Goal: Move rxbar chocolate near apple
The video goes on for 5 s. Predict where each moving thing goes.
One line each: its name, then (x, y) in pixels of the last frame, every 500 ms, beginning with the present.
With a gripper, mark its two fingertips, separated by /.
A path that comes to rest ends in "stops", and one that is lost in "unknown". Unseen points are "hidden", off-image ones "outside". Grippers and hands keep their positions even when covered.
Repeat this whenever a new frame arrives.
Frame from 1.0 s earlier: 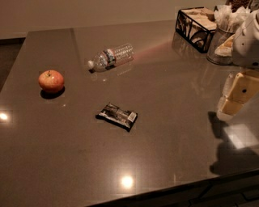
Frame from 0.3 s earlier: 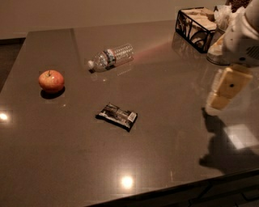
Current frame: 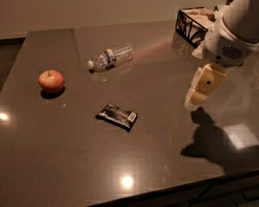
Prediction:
black rxbar chocolate bar: (117, 116) (117, 116) (117, 116) (117, 116) (117, 116) (117, 116) (117, 116) (115, 113) (109, 103) (100, 95) (93, 88)
robot gripper: (190, 108)/(194, 86) (155, 110)/(162, 86) (135, 116)/(144, 89) (122, 126)/(134, 92) (108, 135)/(123, 96) (107, 137)/(121, 101) (109, 130)/(118, 107) (109, 119)/(114, 109) (104, 108)/(108, 99) (95, 99)/(99, 90) (89, 92)/(93, 83)

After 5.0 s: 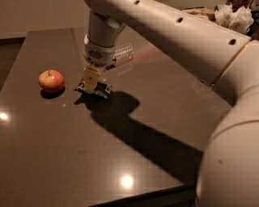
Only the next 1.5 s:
black rxbar chocolate bar: (93, 88) (90, 88) (87, 88) (86, 87)
robot gripper: (89, 92)/(93, 83) (85, 91)/(89, 82) (82, 90)/(86, 82) (81, 90)/(85, 81)

